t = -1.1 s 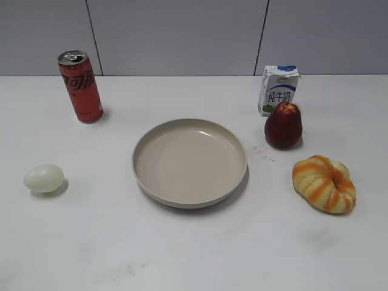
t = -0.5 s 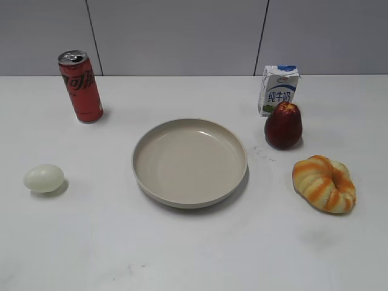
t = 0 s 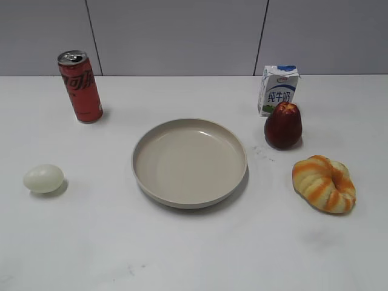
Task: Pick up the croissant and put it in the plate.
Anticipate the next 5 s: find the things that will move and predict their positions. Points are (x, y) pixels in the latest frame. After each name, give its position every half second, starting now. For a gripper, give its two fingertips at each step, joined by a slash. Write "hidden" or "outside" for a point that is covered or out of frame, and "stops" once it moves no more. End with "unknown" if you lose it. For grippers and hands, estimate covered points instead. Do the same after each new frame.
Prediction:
orange striped croissant: (324, 184) (324, 184) (324, 184) (324, 184) (320, 175) (284, 138) (194, 126) (187, 159) stops
robot's right gripper: outside (385, 148)/outside (309, 166)/(343, 166) (297, 185)/(330, 187) (310, 191)/(322, 191) (278, 142)/(288, 140) (178, 135)/(185, 130) (165, 171)/(189, 152) (179, 130)/(203, 117) (308, 29)/(339, 26) outside

